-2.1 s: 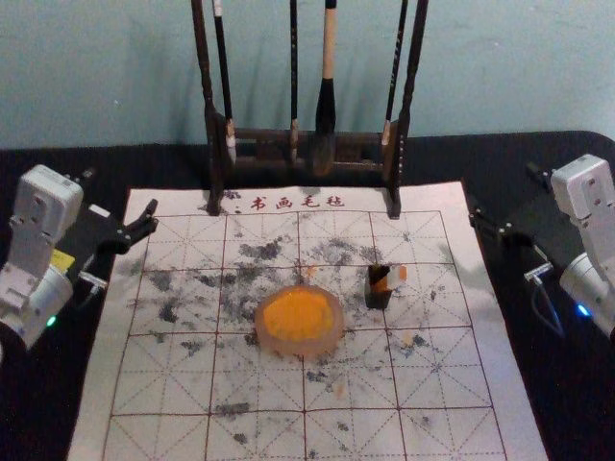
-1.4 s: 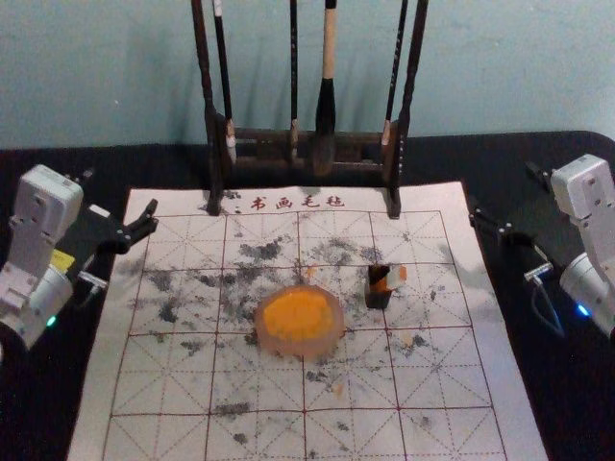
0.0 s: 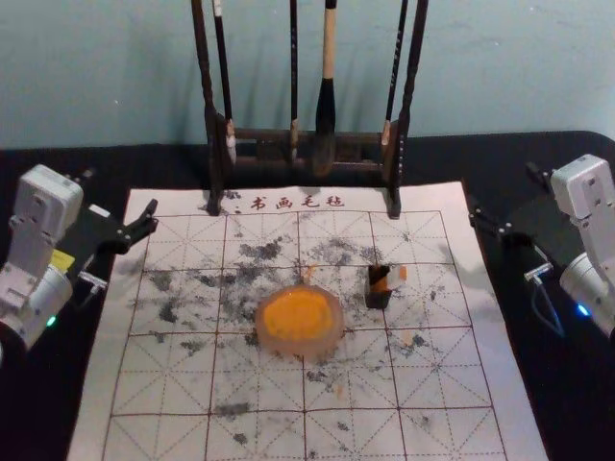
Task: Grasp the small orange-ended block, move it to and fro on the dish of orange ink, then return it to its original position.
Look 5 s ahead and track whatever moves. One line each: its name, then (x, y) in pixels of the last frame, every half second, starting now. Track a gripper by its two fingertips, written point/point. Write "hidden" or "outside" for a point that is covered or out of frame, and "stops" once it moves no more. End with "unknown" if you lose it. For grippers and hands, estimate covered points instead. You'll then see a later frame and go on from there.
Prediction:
robot's right gripper: (472, 196)/(528, 165) (471, 209)/(527, 179) (447, 297)/(496, 268) (403, 313)/(450, 284) (374, 294)/(423, 273) (370, 280)/(422, 262) (375, 279)/(427, 263) (374, 280)/(427, 263) (375, 276)/(427, 259) (374, 277)/(427, 259) (382, 273)/(418, 261)

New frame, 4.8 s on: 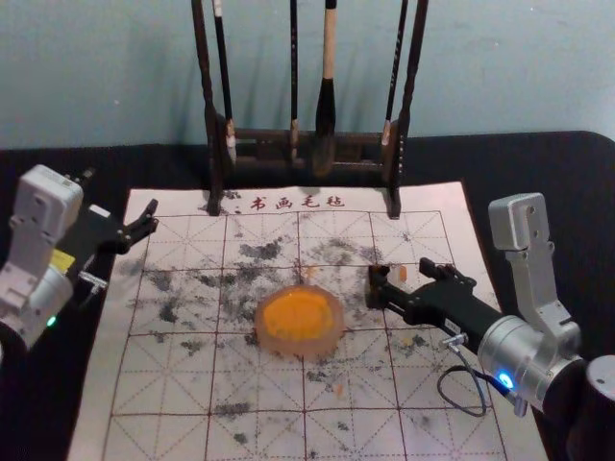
orange ink stick with white band: (389, 279) (391, 279) (391, 278) (387, 275) (393, 257) (382, 238) (334, 244) (302, 275) (299, 289) stops
robot's right gripper: (378, 275)/(423, 260) (391, 271)/(411, 264) (399, 270)/(406, 268) (397, 266)/(403, 264) (404, 245)/(411, 242) (397, 224)/(404, 220) (339, 228)/(344, 221) (305, 271)/(307, 263) (302, 278)/(304, 270) stops

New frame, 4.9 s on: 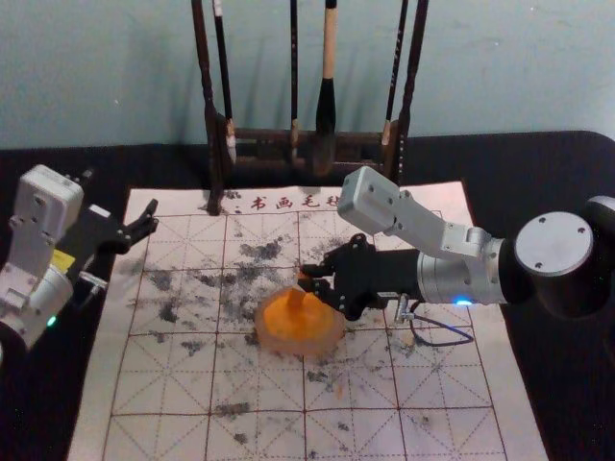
orange ink stick with white band: (300, 290) (304, 289) (311, 290) (314, 296) (310, 306) (301, 310) (293, 307) (297, 297) (307, 294) (314, 295) (308, 307)
robot's right gripper: (300, 279)/(303, 271) (304, 278)/(306, 270) (313, 279)/(315, 271) (317, 286)/(319, 278) (313, 298)/(315, 289) (302, 303)/(303, 295) (292, 296)/(294, 287) (297, 286)/(299, 277) (311, 279)/(313, 271) (318, 286)/(319, 278) (311, 300)/(313, 292)

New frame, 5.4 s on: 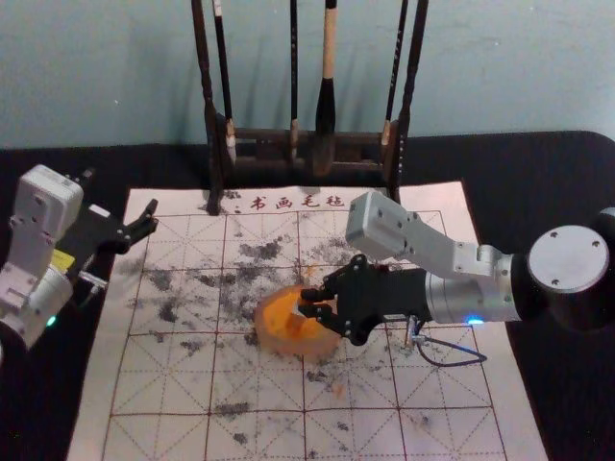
orange ink stick with white band: (299, 313) (291, 303) (296, 294) (307, 290) (316, 291) (315, 304) (298, 307) (294, 303) (298, 294) (303, 289) (312, 270)
robot's right gripper: (300, 304)/(302, 296) (290, 293)/(291, 285) (297, 283)/(299, 275) (310, 276)/(313, 268) (320, 283)/(322, 275) (318, 296)/(320, 288) (301, 301)/(303, 292) (289, 294)/(291, 285) (296, 285)/(298, 276) (305, 279)/(308, 271) (311, 263)/(313, 255)

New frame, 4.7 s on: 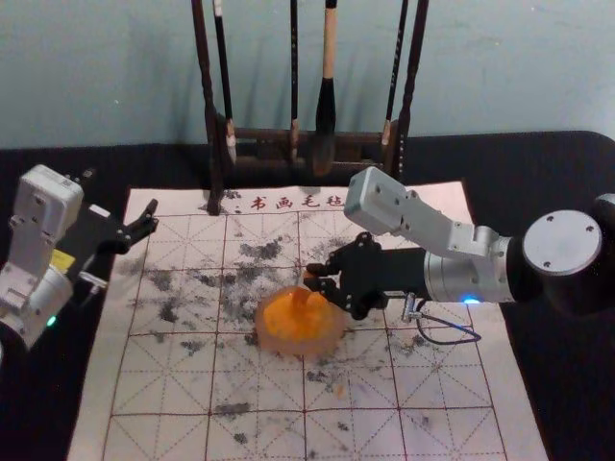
orange ink stick with white band: (305, 288) (317, 258) (373, 237) (394, 247) (390, 254) (388, 258) (390, 255) (391, 261) (388, 264) (385, 267) (385, 269)
robot's right gripper: (306, 278)/(308, 270) (323, 244)/(325, 236) (380, 213)/(384, 207) (407, 231)/(411, 226) (398, 235)/(402, 230) (396, 239)/(400, 234) (399, 238)/(403, 232) (399, 243)/(403, 238) (396, 247)/(401, 242) (391, 253)/(396, 248) (388, 258)/(393, 253)

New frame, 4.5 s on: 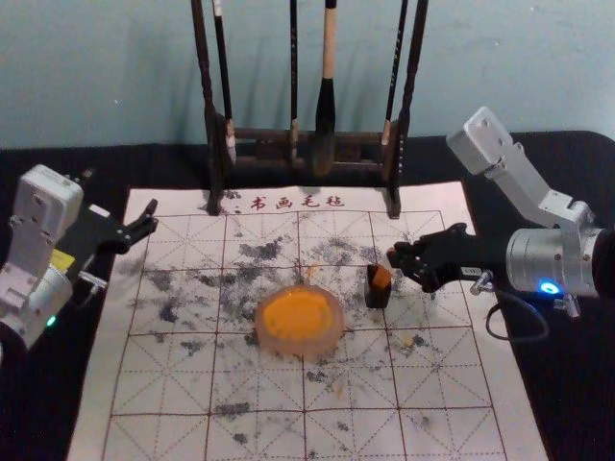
robot's right gripper: (391, 253)/(396, 248) (388, 258)/(393, 253) (387, 262)/(392, 257) (385, 265)/(393, 256) (375, 274)/(400, 246) (368, 267)/(405, 228) (424, 211)/(477, 185) (433, 225)/(487, 201) stops

